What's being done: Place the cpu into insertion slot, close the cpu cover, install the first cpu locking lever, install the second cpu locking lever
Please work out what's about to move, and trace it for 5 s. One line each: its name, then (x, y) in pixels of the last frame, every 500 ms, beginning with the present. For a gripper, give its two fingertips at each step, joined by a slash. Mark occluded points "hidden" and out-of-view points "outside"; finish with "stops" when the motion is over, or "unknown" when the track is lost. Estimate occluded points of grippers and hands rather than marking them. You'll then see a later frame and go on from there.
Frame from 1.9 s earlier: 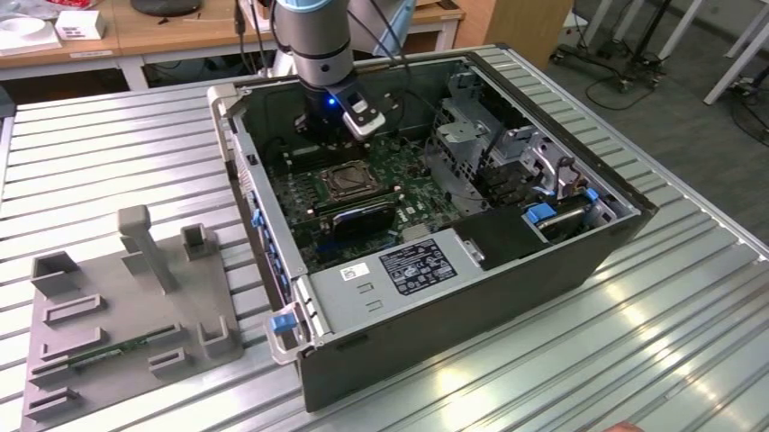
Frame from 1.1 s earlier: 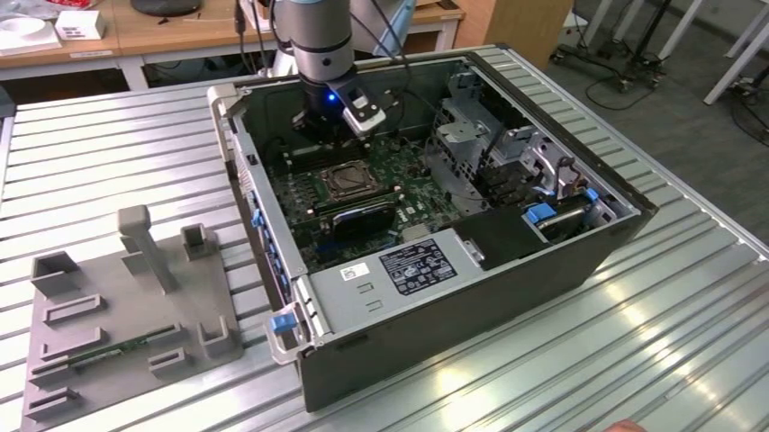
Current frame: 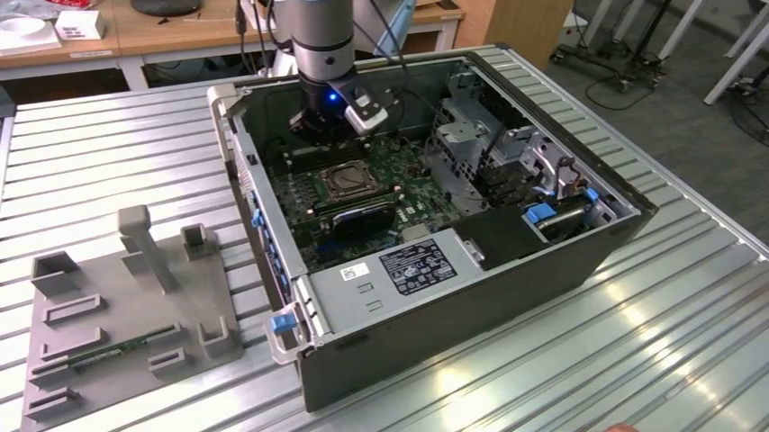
gripper: (337, 160)/(337, 160) (335, 160)/(335, 160) (335, 160)/(334, 160) (335, 163)/(335, 163) (335, 166)/(335, 166) (335, 166)/(335, 166) (340, 165)/(340, 165) (344, 164)/(344, 164) (345, 165)/(345, 165) (347, 168)/(347, 168) (350, 172)/(350, 172)

